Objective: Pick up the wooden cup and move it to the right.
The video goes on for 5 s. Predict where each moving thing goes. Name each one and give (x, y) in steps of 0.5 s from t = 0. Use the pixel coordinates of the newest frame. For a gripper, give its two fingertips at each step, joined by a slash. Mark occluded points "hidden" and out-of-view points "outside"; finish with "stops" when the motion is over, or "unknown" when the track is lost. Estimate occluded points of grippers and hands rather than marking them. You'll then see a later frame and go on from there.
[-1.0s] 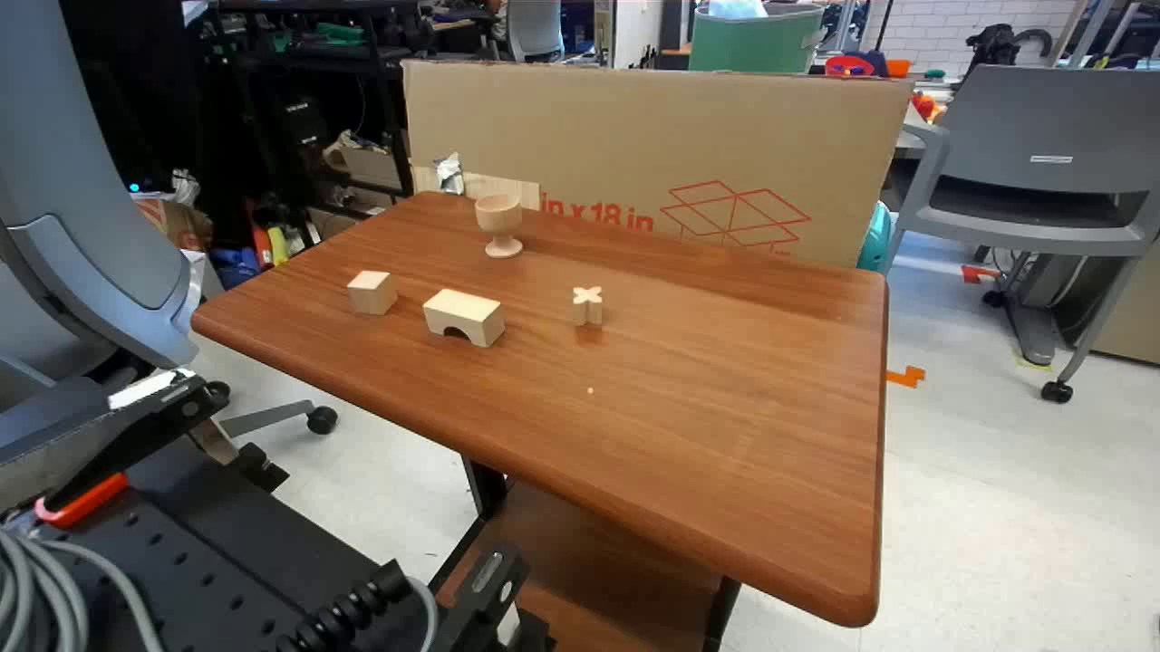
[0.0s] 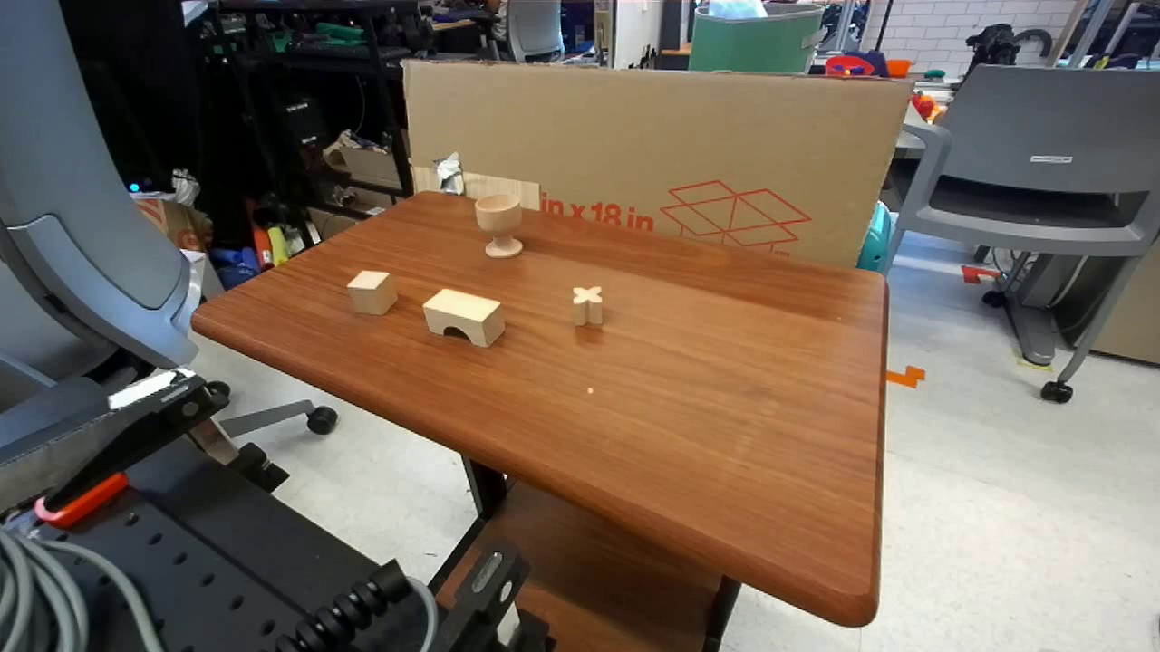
wooden cup: (500, 225) (500, 225) (500, 225) (500, 225) (500, 225) (500, 225) (500, 225) (500, 225) (501, 219) (503, 199) (517, 143)
black two-finger gripper: outside outside outside outside outside (435, 94)/(490, 103) (451, 135)/(505, 145) (467, 177)/(519, 188) (479, 204)/(526, 214) (480, 188)/(516, 195) (492, 135)/(525, 142)

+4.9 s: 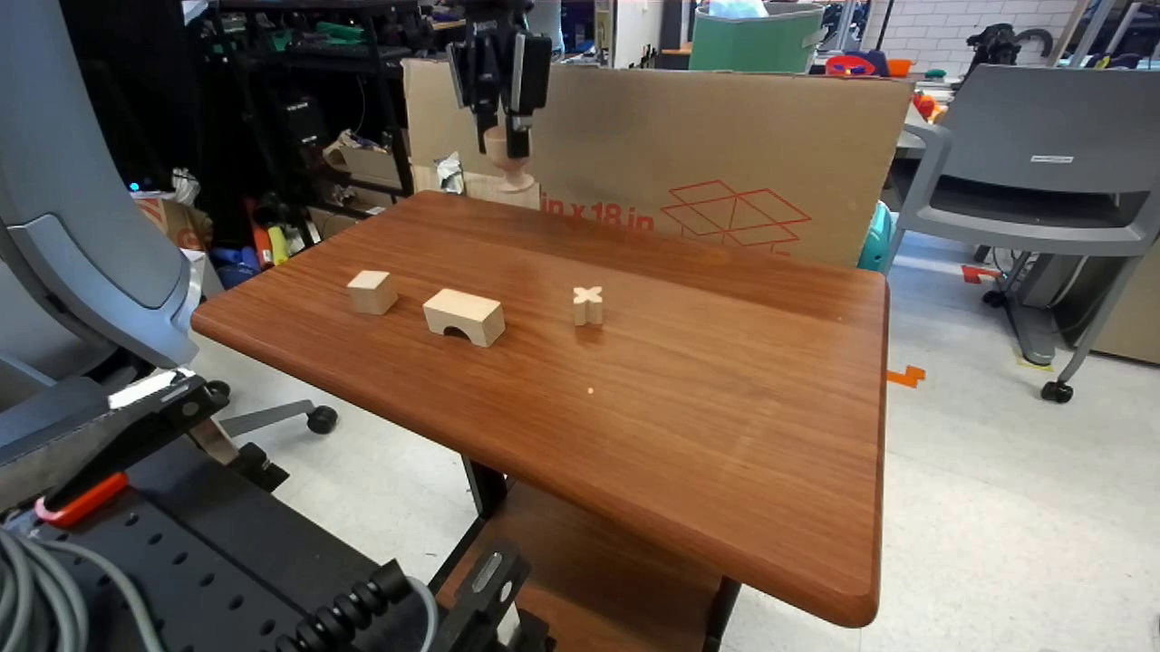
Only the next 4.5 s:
wooden cup: (509, 158) (538, 108) (589, 147) (645, 171) (701, 196) (709, 247) (701, 271) stops
black two-finger gripper: (484, 150)/(518, 156) (516, 98)/(545, 110) (591, 132)/(585, 154) (655, 157)/(629, 177) (720, 181)/(672, 199) (732, 227)/(676, 245) (726, 247)/(670, 266) (733, 254)/(664, 267) outside outside

